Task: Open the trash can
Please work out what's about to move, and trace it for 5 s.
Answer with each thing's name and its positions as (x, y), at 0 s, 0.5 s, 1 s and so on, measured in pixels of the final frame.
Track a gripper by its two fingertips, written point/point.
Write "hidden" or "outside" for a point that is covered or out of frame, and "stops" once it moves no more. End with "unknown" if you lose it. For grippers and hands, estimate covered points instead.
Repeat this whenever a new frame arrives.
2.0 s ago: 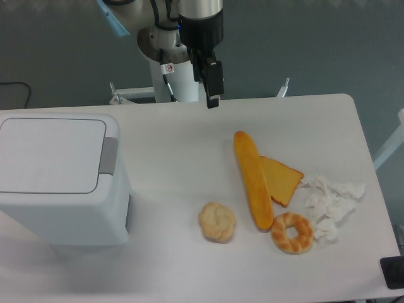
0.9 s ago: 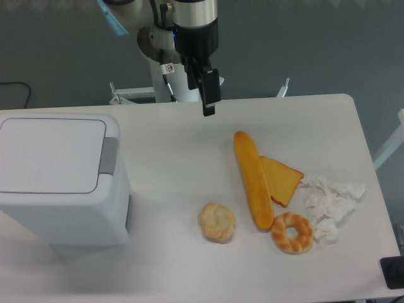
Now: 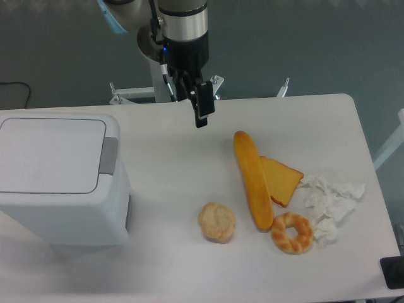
gripper: (199, 124)/(182, 99) (202, 131)/(177, 109) (192, 139)/(156, 120) (190, 150)/(147, 134) (188, 160)/(141, 145) (187, 159)/(139, 146) (185, 162)/(136, 150) (176, 163)/(128, 151) (174, 163)/(126, 151) stops

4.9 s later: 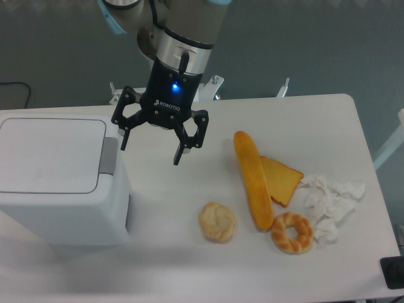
gripper: (174, 163)/(125, 150) (170, 164)/(122, 150) (168, 165)/(120, 151) (167, 165)/(120, 152) (168, 166)/(120, 152) (166, 166)/(119, 152) (168, 164)/(120, 149) (168, 163)/(120, 149) (168, 164)/(120, 151) (167, 166)/(120, 153) (164, 167)/(119, 154)

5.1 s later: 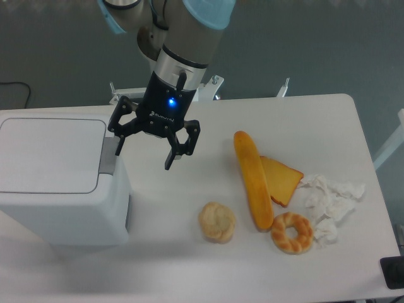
gripper: (164, 167)/(119, 154) (164, 168)/(118, 155) (160, 171)/(115, 157) (160, 171)/(115, 158) (159, 171)/(115, 158) (159, 172)/(115, 158) (159, 173)/(115, 160) stops

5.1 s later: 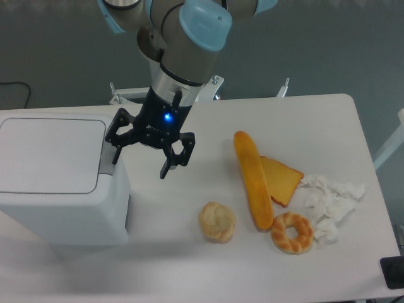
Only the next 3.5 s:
white trash can lid: (50, 155) (28, 140) (8, 130) (5, 136) (3, 140) stops
gripper: (160, 176)/(116, 162) (160, 177)/(117, 163) (160, 177)/(117, 164) (161, 177)/(117, 163) (165, 174)/(119, 160) (172, 174)/(126, 157) (196, 165)/(152, 149) (220, 154)/(181, 139)

